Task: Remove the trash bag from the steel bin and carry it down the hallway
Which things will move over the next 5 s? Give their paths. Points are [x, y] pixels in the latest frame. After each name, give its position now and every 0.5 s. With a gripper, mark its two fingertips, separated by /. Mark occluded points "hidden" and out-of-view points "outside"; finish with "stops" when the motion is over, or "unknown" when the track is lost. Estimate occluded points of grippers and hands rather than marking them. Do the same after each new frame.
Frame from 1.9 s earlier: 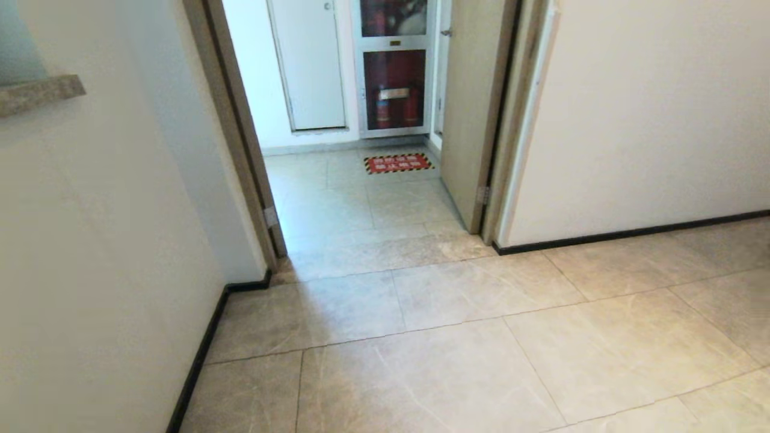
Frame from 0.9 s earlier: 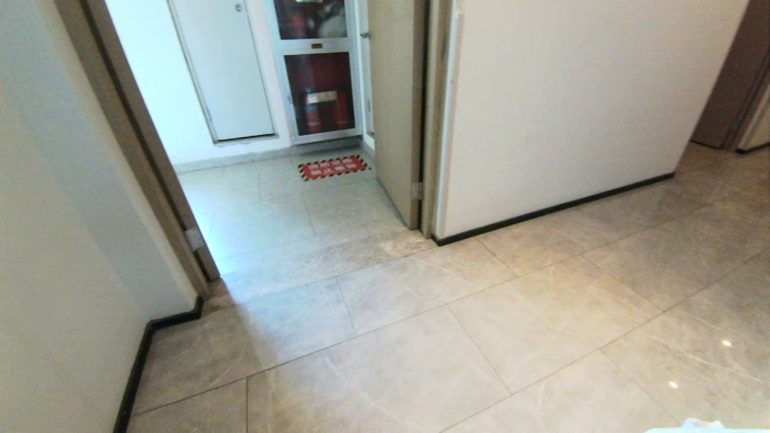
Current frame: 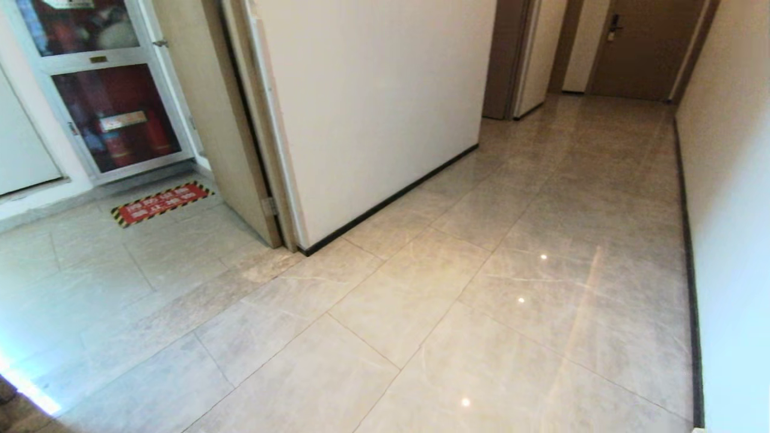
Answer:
white plastic trash bag: [700, 431] hidden [705, 428] hidden hidden [697, 427] [680, 423] [666, 419] stops

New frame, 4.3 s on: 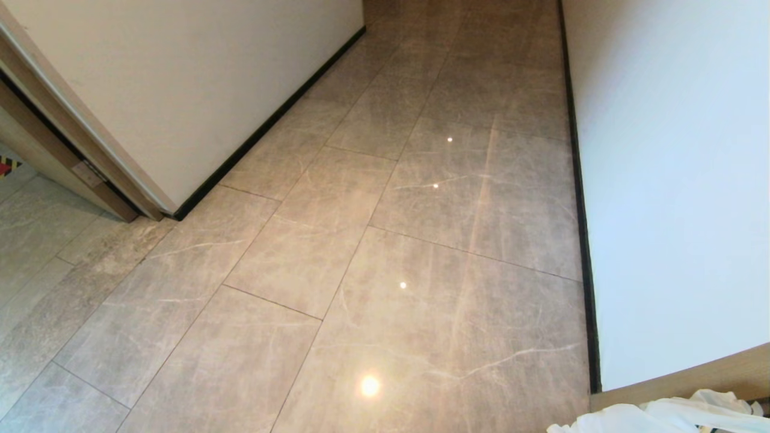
white plastic trash bag: [668, 420] [665, 417] [662, 415] [641, 403] [647, 399] [646, 390] [638, 379] [622, 365] [607, 350] [580, 338] [542, 327]
robot's right gripper: outside outside outside outside outside outside outside [768, 385]/outside [713, 358]/[714, 357] [659, 322]/[660, 322] [598, 304]/[599, 304]

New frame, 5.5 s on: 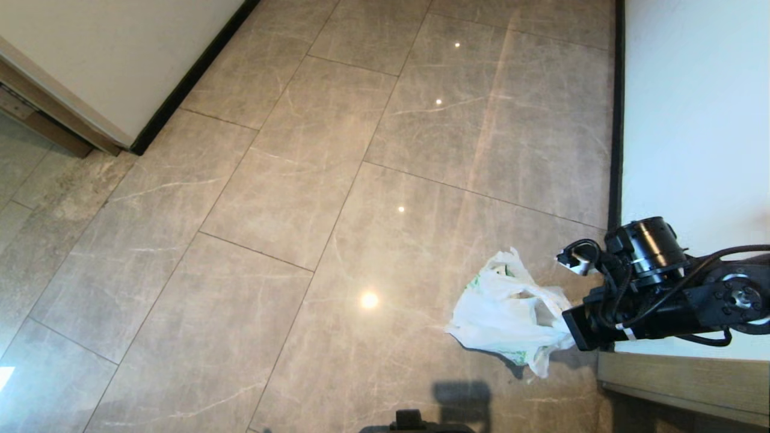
robot's right gripper: [553, 314]/[555, 314] [544, 331]/[545, 331] [541, 341]/[542, 341] [531, 341]/[549, 334] [521, 342]/[554, 330] [514, 337]/[553, 323] [493, 316]/[535, 297] [492, 299]/[539, 277] [493, 292]/[541, 262] [491, 274]/[543, 242] [488, 250]/[544, 221]

